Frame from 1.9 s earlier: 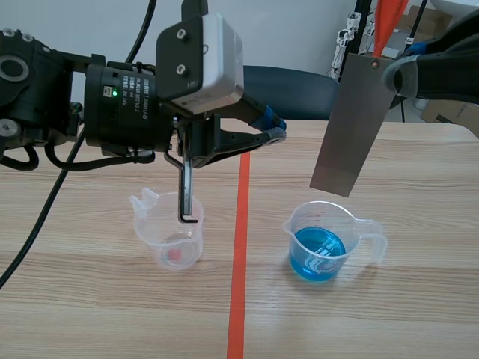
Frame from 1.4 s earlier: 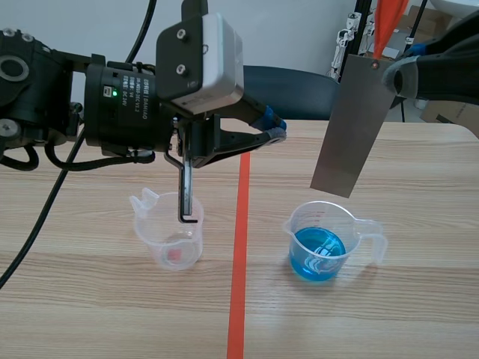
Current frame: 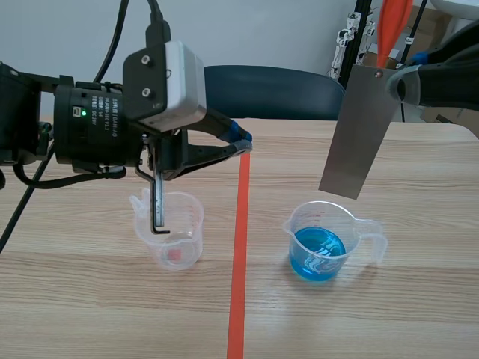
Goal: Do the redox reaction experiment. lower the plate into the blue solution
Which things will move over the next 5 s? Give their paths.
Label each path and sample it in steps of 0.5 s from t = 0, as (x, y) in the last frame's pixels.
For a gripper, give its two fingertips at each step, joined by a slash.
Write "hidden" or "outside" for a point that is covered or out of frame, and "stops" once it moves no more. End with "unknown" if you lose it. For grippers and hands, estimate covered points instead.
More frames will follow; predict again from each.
metal plate with red loop: (362, 121) (360, 128) (356, 135) (354, 144) (349, 156) (337, 165) (332, 159) (330, 151) (326, 151) (323, 173) (323, 189)
robot's left gripper: (242, 136)/(242, 136) (188, 168)/(188, 168) (113, 244)/(113, 244) (52, 305)/(52, 305) outside outside outside (65, 344)/outside (45, 319)/outside (49, 320)/outside (64, 331)/outside
robot's right gripper: (388, 104)/(388, 104) (386, 111)/(386, 110) (371, 116)/(371, 116) (366, 129)/(367, 129) (363, 143)/(363, 143) (344, 153)/(345, 152) (344, 150)/(345, 150) (343, 136)/(343, 135) (343, 142)/(343, 141) (325, 167)/(325, 167) (332, 181)/(332, 180)

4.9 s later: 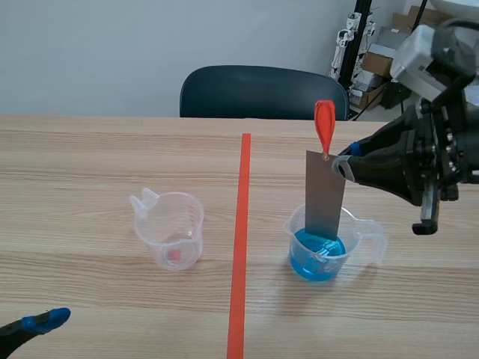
metal plate with red loop: (324, 187) (320, 198) (316, 209) (314, 219) (317, 222) (317, 223) (317, 225) (320, 229) (322, 233) stops
robot's right gripper: (332, 178)/(332, 178) (327, 184)/(328, 184) (319, 205)/(319, 204) (322, 221)/(322, 221) (323, 222)/(323, 222) (323, 223)/(323, 222) (322, 222)/(322, 221) (329, 234)/(329, 233) (334, 244)/(334, 243) (337, 244)/(337, 243) (338, 237)/(338, 236)

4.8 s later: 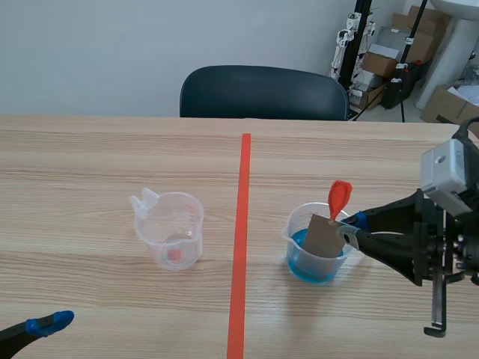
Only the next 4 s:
robot's right gripper: (336, 243)/(337, 243) (338, 236)/(338, 235) (339, 227)/(340, 227) stops

